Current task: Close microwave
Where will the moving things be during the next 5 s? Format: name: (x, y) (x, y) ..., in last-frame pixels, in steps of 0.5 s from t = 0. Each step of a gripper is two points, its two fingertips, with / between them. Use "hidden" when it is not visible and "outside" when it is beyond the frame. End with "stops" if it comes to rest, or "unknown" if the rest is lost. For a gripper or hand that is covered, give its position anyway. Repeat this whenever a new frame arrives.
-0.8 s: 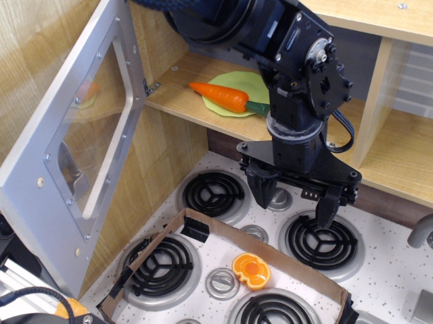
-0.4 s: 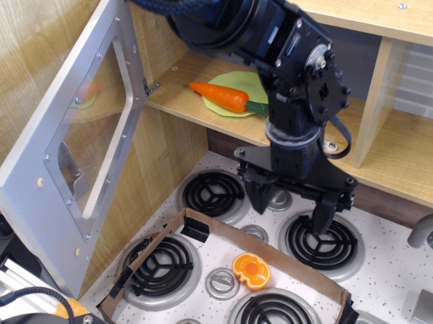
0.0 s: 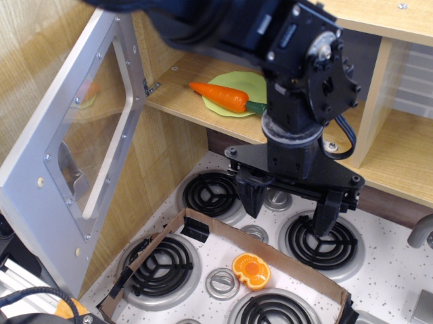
grey microwave door with window: (84, 140) (84, 140) (84, 140) (84, 140) (84, 140) (84, 140) (89, 142) (121, 142) (175, 131) (213, 111) (231, 93)
black two-finger gripper: (254, 217)/(321, 237) (179, 197)/(251, 215) (104, 176)/(182, 192) (30, 156)/(113, 170) (7, 169)/(73, 183) (0, 187)/(52, 201) (14, 180)/(85, 195) (77, 169)/(147, 184) (169, 160)/(234, 175) (237, 149)/(306, 167) (281, 140)/(350, 159)

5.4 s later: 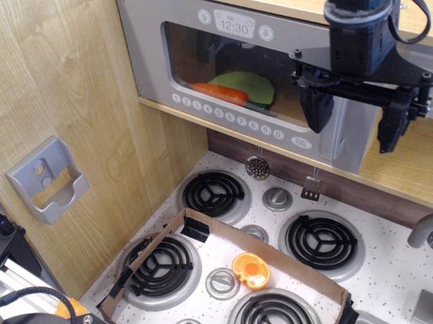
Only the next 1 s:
black two-finger gripper: (317, 133)/(385, 153) (316, 138)/(384, 157) (315, 144)/(382, 162)

